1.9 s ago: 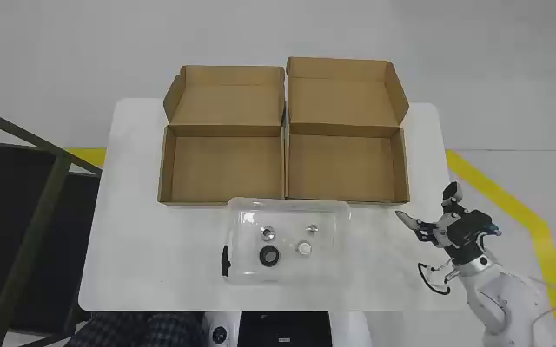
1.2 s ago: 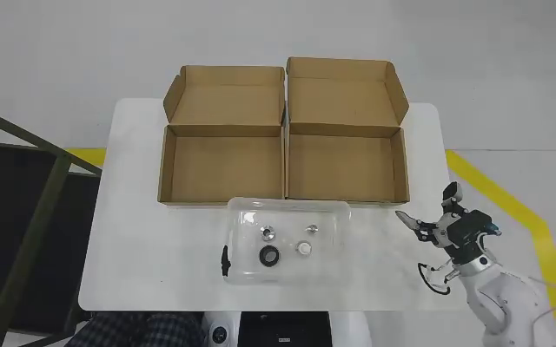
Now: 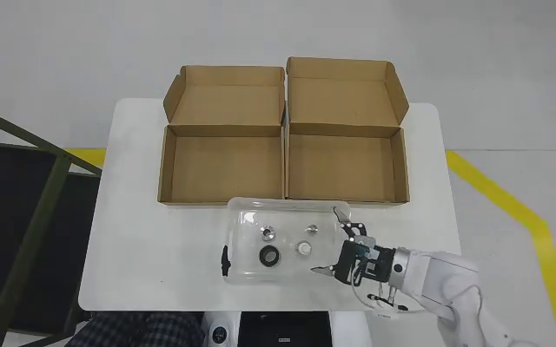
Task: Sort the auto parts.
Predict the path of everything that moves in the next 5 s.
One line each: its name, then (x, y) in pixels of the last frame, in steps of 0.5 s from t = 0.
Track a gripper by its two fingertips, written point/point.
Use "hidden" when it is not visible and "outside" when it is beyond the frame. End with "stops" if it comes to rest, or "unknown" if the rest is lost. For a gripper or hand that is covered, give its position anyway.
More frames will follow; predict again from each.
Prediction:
white plastic bottle: (303, 248) (303, 248) (303, 248) (303, 247) (310, 232) (320, 209) (346, 180) (356, 173) (337, 178) (326, 165) (318, 160)
robot's right gripper: (312, 273)/(330, 210) (300, 276)/(312, 216) (297, 270)/(306, 222) (295, 255)/(297, 238) (298, 250)/(302, 231) (309, 221)/(315, 201) (340, 186)/(347, 168) (352, 176)/(359, 160) (330, 184)/(338, 168) (317, 169)/(327, 156) (309, 154)/(319, 143)

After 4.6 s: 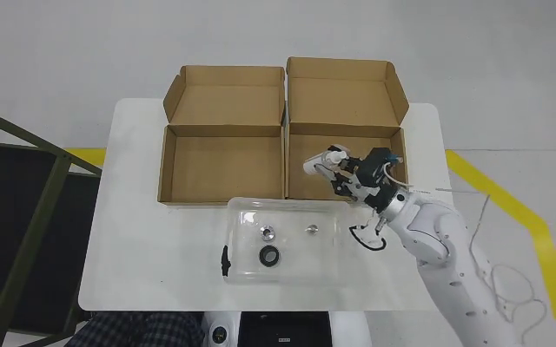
white plastic bottle: (324, 161) (317, 159) (310, 157) stops
robot's right gripper: (315, 165)/(326, 152) (306, 155)/(317, 143) (300, 157)/(310, 147) (293, 170)/(319, 142) (293, 180)/(328, 134) (296, 225)/(322, 163) (306, 260)/(325, 197) (305, 268)/(319, 209) (304, 265)/(316, 208) (304, 257)/(313, 215) (306, 243)/(312, 219)

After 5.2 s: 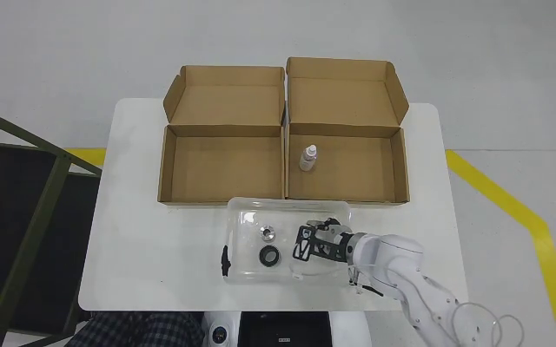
small silver and yellowish part: hidden (307, 232) (299, 228) (293, 222) (306, 208) (326, 195) (326, 193) (323, 183) (329, 172) (337, 167) hidden
robot's right gripper: (307, 236)/(311, 223) (302, 236)/(303, 231) (290, 237)/(291, 232) (286, 230)/(288, 224) (304, 210)/(305, 203) (325, 198)/(327, 191) (327, 198)/(329, 191) (315, 187)/(318, 181) (326, 172)/(329, 168) (333, 165)/(336, 162) (329, 166)/(332, 162)

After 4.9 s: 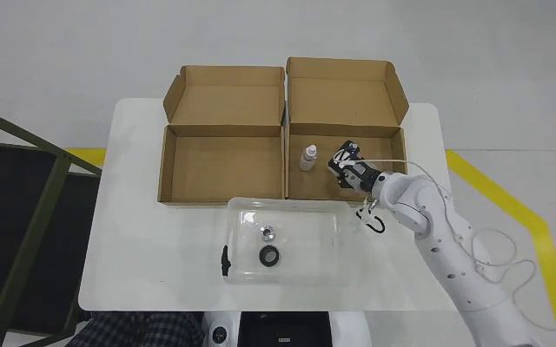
robot's right gripper: (330, 165)/(333, 162) (323, 172)/(334, 158) (319, 174)/(340, 147) (308, 203)/(335, 154) (290, 240)/(310, 184) (277, 249)/(287, 204) (271, 245)/(276, 213) (273, 240)/(277, 210) (271, 241)/(274, 211) (265, 244)/(267, 214) (261, 243)/(263, 220)

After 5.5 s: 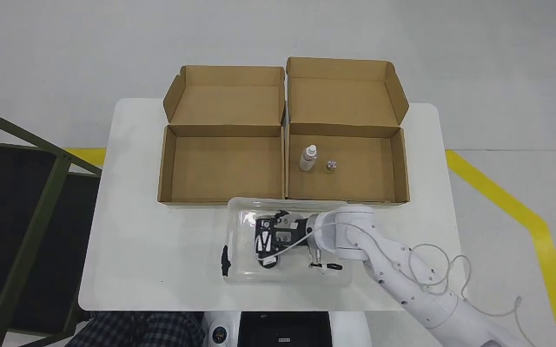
silver metal cylinder: hidden (258, 230) (289, 207) (320, 183) (332, 176) (325, 177) (294, 181) (274, 180) (266, 174) hidden hidden
robot's right gripper: (259, 239)/(259, 222) (255, 240)/(256, 221) (268, 222)/(272, 202) (309, 193)/(315, 172) (332, 181)/(339, 160) (315, 187)/(323, 166) (284, 190)/(290, 171) (264, 188)/(271, 171) (259, 180)/(265, 165) (257, 182)/(263, 167) (254, 185)/(259, 171)

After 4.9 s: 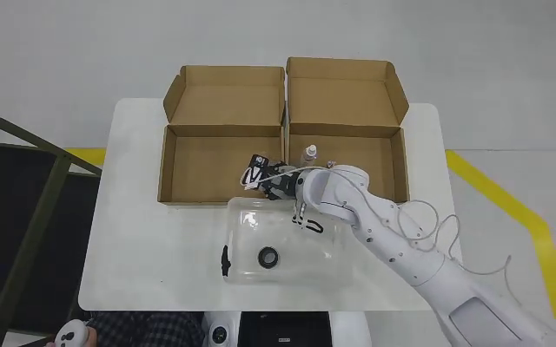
black bearing ring: (268, 258) (268, 258) (268, 258) (268, 258) (268, 258) (268, 258) (268, 258) (268, 257) (267, 256) (264, 250) (267, 236)
robot's right gripper: (254, 184)/(259, 170) (255, 187)/(260, 170) (253, 185)/(260, 166) (248, 199)/(254, 174) (257, 244)/(259, 214) (278, 269)/(277, 230) (277, 271)/(276, 233) (269, 277)/(267, 237) (264, 269)/(263, 245) (261, 265)/(260, 240) (259, 252)/(260, 225)

